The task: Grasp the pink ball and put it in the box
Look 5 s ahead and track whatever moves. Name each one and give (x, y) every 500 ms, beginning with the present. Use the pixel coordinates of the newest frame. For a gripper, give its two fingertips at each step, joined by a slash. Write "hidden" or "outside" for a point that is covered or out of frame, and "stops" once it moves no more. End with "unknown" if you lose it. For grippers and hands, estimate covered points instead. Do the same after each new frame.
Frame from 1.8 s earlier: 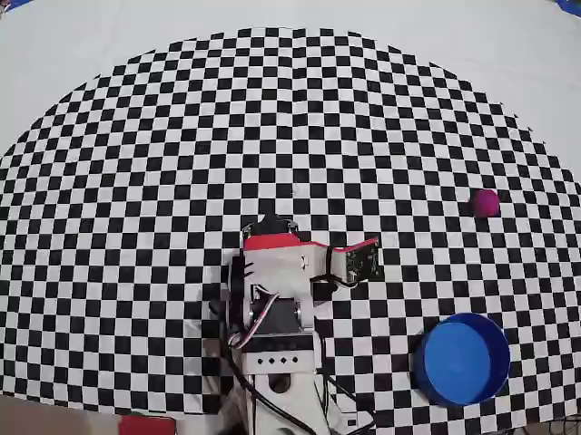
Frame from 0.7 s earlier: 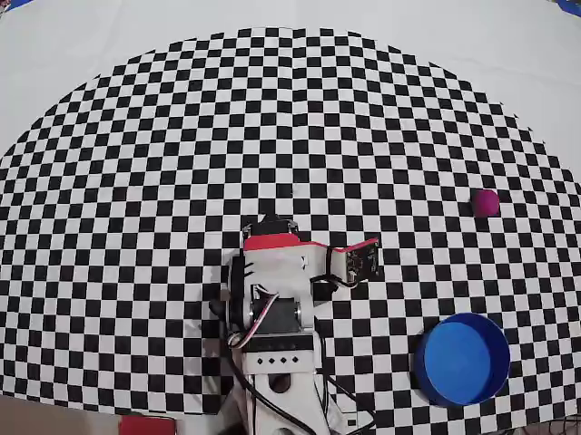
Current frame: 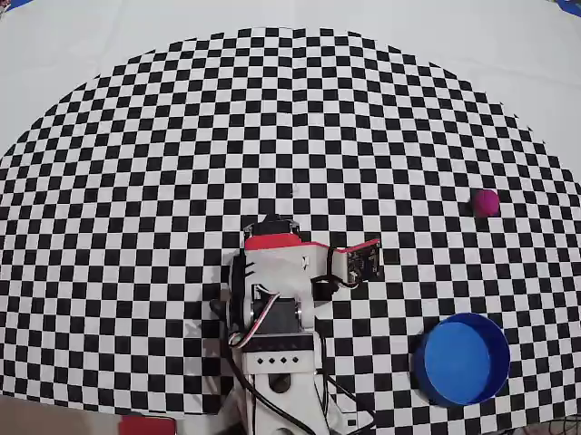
gripper: (280, 198)/(280, 197) (280, 198)/(280, 197) (278, 162)/(278, 162) (279, 113)/(279, 113) (288, 122)/(288, 122) (289, 116)/(289, 116) (289, 110)/(248, 112) (292, 110)/(239, 113) (321, 114)/(268, 111) (354, 119)/(302, 111) (389, 130)/(338, 115)

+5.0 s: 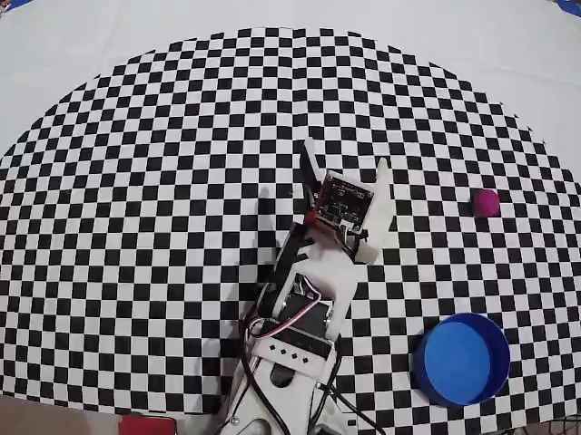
gripper: (389, 130)/(338, 115) (422, 146)/(374, 125) (454, 167)/(410, 139) (481, 188)/(440, 155) (494, 201)/(456, 166) (496, 205)/(458, 170) (491, 213)/(455, 179) (495, 211)/(460, 178) (502, 204)/(468, 172) (510, 198)/(476, 167) (517, 203)/(486, 173)

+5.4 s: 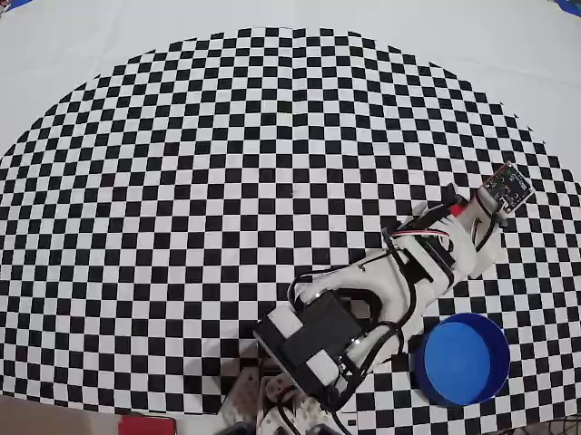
gripper: (522, 199)/(492, 170) (528, 194)/(499, 165) (526, 189)/(497, 161) (530, 193)/(502, 166) stops

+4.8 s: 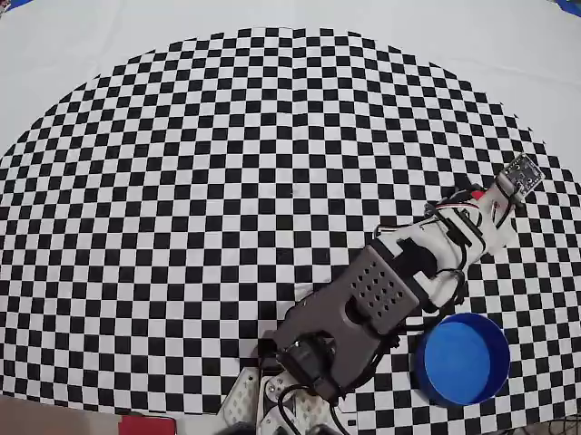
gripper: (530, 191)/(503, 165) (534, 188)/(524, 178) (534, 188)/(524, 178) (546, 172)/(536, 162) (559, 163)/(548, 153) (566, 164)/(555, 153) (577, 175)/(567, 162) outside outside outside outside

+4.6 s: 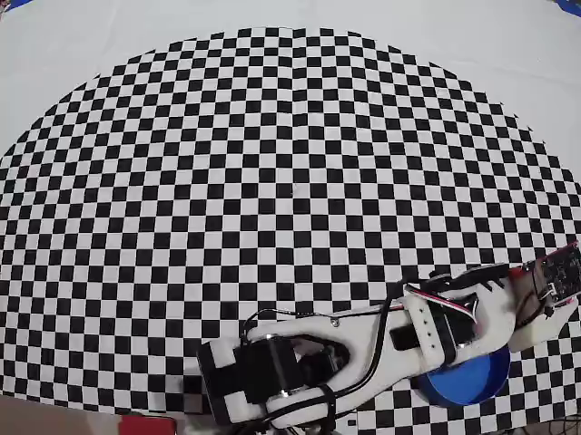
pink ball: hidden hidden (546, 318) (539, 323) (530, 328) (518, 336) (509, 345) (503, 349) (500, 351) (497, 352) (494, 352)
gripper: outside outside outside outside (579, 311)/(574, 294) (568, 321)/(564, 303) (563, 333)/(559, 315) (558, 336)/(554, 319) (550, 343)/(547, 326) (547, 345)/(543, 328) (545, 346)/(541, 329)

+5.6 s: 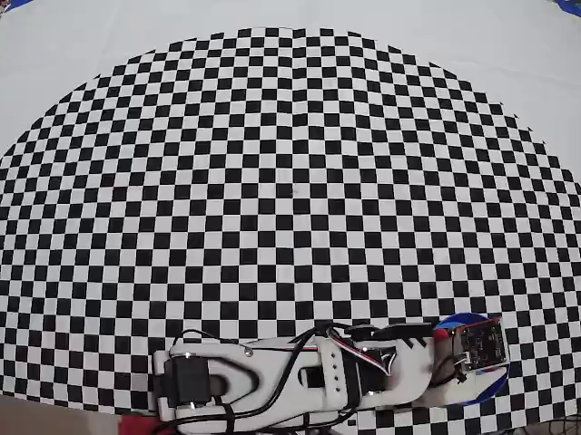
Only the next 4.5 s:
pink ball: (492, 354) hidden hidden hidden hidden hidden hidden (459, 365) stops
gripper: (541, 348)/(537, 331) (537, 348)/(534, 331) (533, 350)/(529, 333) (531, 347)/(527, 331) (530, 347)/(525, 328) (539, 343)/(527, 298) (579, 298)/(568, 256) (540, 187)/(540, 187) (422, 113)/(422, 113) (331, 137)/(331, 137)

